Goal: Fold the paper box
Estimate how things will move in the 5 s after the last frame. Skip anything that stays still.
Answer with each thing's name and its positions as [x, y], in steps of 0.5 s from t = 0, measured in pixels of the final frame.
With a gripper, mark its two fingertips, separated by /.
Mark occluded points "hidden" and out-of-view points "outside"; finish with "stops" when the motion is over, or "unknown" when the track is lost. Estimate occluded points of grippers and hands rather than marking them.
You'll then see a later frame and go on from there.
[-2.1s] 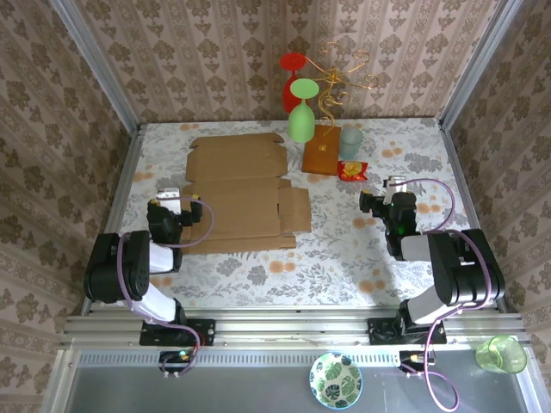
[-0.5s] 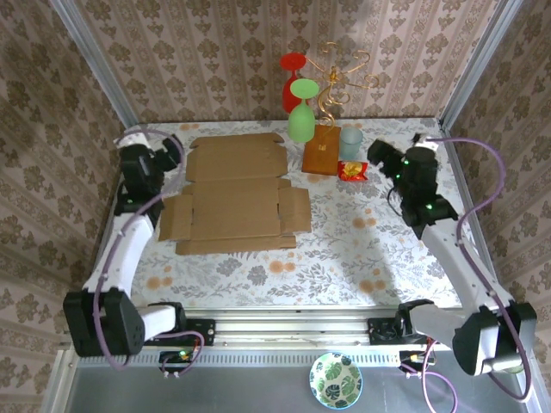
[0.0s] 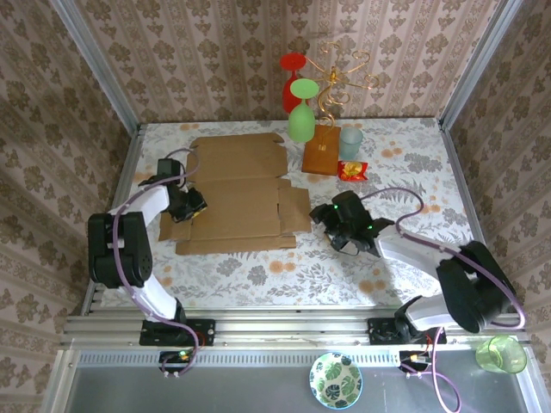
brown cardboard box: [235, 196] [250, 196] [249, 194] [247, 189] [246, 182] [247, 176] [235, 165] [224, 153] [221, 148] [217, 143] [219, 138]
robot's left gripper: [199, 211]/[204, 208] [218, 219]/[221, 217] [218, 219]/[222, 217] [217, 220]/[224, 215] [206, 218]/[218, 204] [209, 235]/[212, 213] [211, 204]/[211, 204] [194, 166]/[194, 166] [190, 146]/[190, 146] [198, 136]/[198, 135] [200, 138]/[200, 138]
robot's right gripper: [313, 216]/[325, 234] [304, 219]/[310, 235] [317, 210]/[320, 223] [317, 214]/[317, 214] [312, 192]/[312, 192] [311, 193]/[311, 193] [313, 193]/[312, 201] [293, 162]/[303, 161] [273, 155]/[282, 165] [250, 150]/[250, 167] [247, 133]/[245, 143]

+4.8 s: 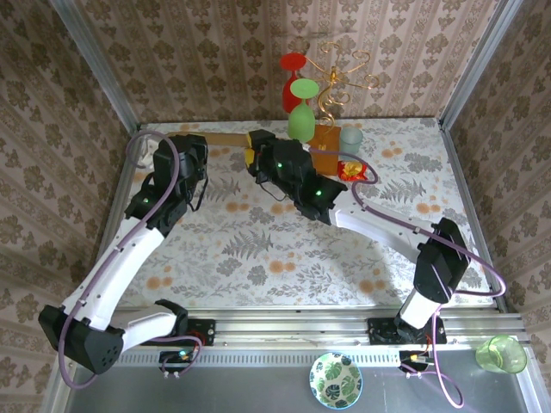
brown cardboard box: [215, 140] [224, 135] [232, 129] [248, 148] [265, 176] [274, 192] [277, 195] [278, 198] [278, 200] [288, 209] [296, 216]
robot's left gripper: [199, 138]/[199, 138] [200, 139]/[200, 139] [169, 141]/[173, 123] [110, 185]/[110, 166] [131, 199]/[134, 182] [179, 163]/[187, 148] [202, 161]/[210, 146] [217, 155]/[226, 142] [225, 153]/[226, 153] [180, 159]/[185, 146] [200, 215]/[200, 214]
robot's right gripper: [249, 136]/[247, 149] [246, 137]/[245, 141] [250, 123]/[250, 123] [271, 108]/[271, 108] [273, 117]/[273, 117] [277, 143]/[277, 143] [280, 145]/[280, 145] [282, 149]/[282, 149] [284, 151]/[284, 151] [296, 159]/[296, 159] [307, 163]/[307, 163]

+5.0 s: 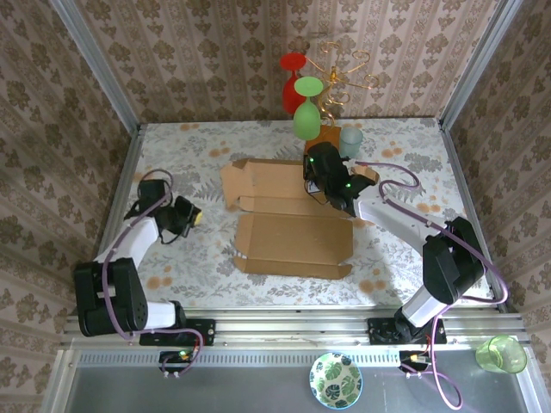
robot's left gripper: [200, 214]/[200, 214] [233, 210]/[233, 210] [225, 195]/[227, 190] [241, 215]/[252, 206] [239, 210]/[253, 203] [246, 203]/[255, 199] [257, 198]/[266, 194] [265, 202]/[274, 198] [193, 167]/[197, 164] [223, 189]/[231, 188] [232, 194]/[241, 194]

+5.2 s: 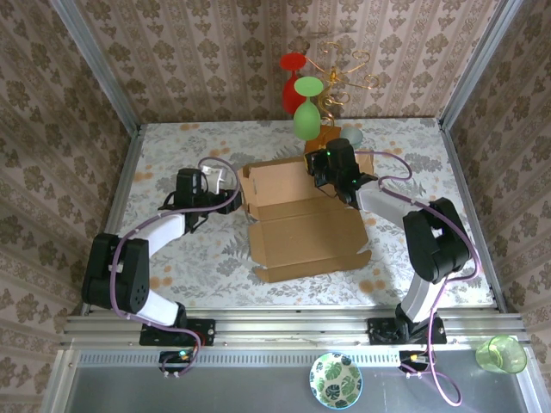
brown cardboard box: [307, 216] [308, 217] [309, 217] [310, 217] [310, 215] [308, 211] [308, 208] [307, 206] [301, 208] [286, 213] [282, 215]
robot's left gripper: [232, 195]/[242, 196] [241, 193]/[251, 196] [244, 193]/[256, 197] [246, 194]/[260, 198] [248, 191]/[261, 196] [242, 189]/[257, 193] [241, 185]/[255, 188] [250, 184]/[251, 184] [243, 185]/[244, 185] [225, 196]/[226, 196] [225, 196]/[225, 196]
robot's right gripper: [307, 157]/[307, 157] [305, 158]/[305, 158] [305, 161]/[305, 161] [306, 163]/[306, 163] [306, 163]/[306, 163] [305, 163]/[305, 163] [306, 163]/[306, 163] [306, 162]/[306, 162] [309, 162]/[309, 171] [340, 153]/[340, 164] [322, 147]/[328, 160]

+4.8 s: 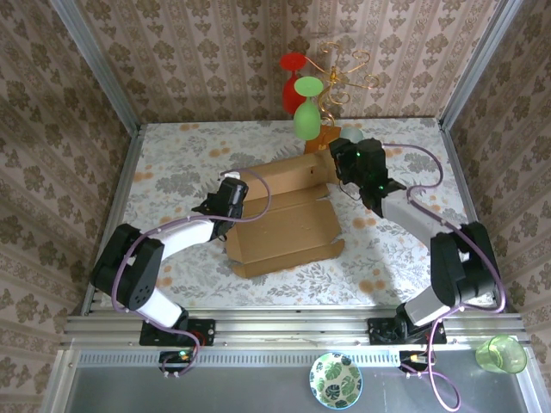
brown cardboard box: [282, 214] [282, 215] [282, 215] [281, 217] [277, 221] [277, 221] [275, 221] [274, 221] [274, 221] [269, 219] [269, 218]
robot's right gripper: [331, 144]/[334, 156] [316, 152]/[323, 165] [312, 155]/[316, 163] [316, 152]/[319, 162] [336, 189]/[340, 198] [328, 197]/[334, 206] [318, 193]/[322, 200] [307, 196]/[310, 201] [305, 198]/[309, 204] [340, 162]/[345, 168] [347, 184]/[354, 188]

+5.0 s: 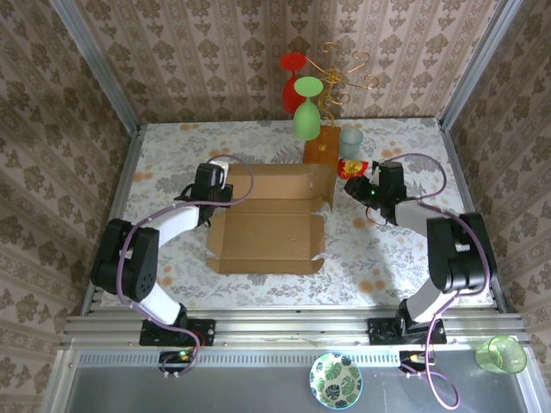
brown cardboard box: [269, 218] [267, 216] [263, 217] [265, 209] [268, 211] [264, 215] [267, 214] [269, 212] [273, 210] [278, 209] [280, 214]
robot's right gripper: [347, 184]/[353, 188] [328, 177]/[334, 181] [323, 183]/[328, 185] [324, 171]/[329, 173] [321, 174]/[325, 176] [321, 184]/[328, 183] [319, 191]/[328, 187] [309, 184]/[318, 179] [307, 178]/[317, 173] [316, 172]/[316, 172] [317, 175]/[317, 175]

